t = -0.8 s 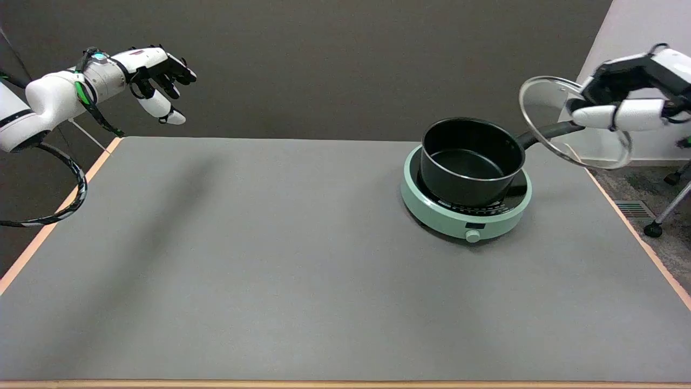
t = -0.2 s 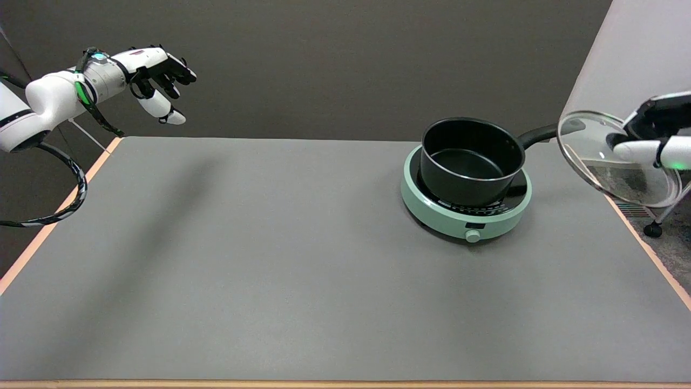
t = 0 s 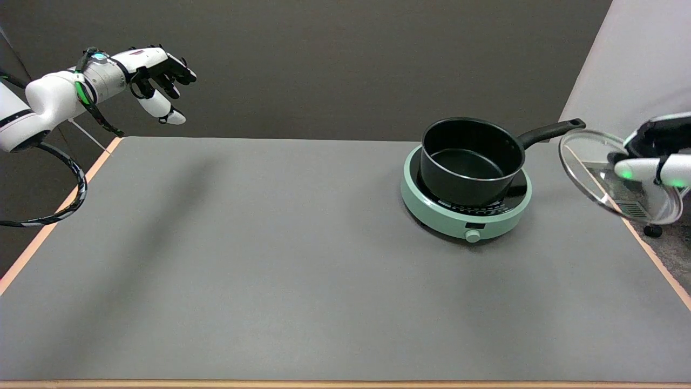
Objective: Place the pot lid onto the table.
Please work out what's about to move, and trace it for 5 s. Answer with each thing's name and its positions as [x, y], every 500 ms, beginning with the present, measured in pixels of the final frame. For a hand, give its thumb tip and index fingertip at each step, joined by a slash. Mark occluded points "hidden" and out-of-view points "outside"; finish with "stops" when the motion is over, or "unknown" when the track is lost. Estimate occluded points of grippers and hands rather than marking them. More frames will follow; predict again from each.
glass pot lid: [621, 176] [618, 211] [601, 219] [595, 225] [587, 223] [583, 220] [582, 214] [581, 207] [582, 206] stops
right robot hand: [617, 169]/[625, 153] [612, 200]/[619, 187] [594, 208]/[602, 194] [586, 214]/[595, 200] [577, 212]/[586, 199] [573, 210]/[581, 197] [568, 205]/[575, 192] [564, 199]/[571, 186] [566, 199]/[573, 186] [571, 202]/[578, 189] [573, 199]/[580, 187]

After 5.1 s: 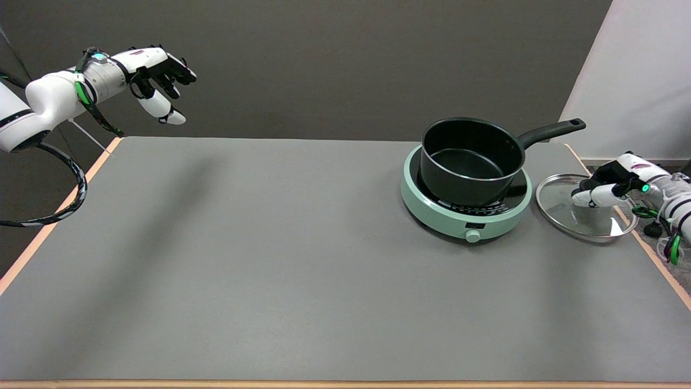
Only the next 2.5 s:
glass pot lid: [586, 206] [576, 203] [568, 200] stops
right robot hand: [573, 199]/[580, 187] [563, 196]/[569, 184] [554, 194]/[560, 181] [554, 191]/[560, 179] [552, 186]/[563, 169] [548, 180]/[568, 158]

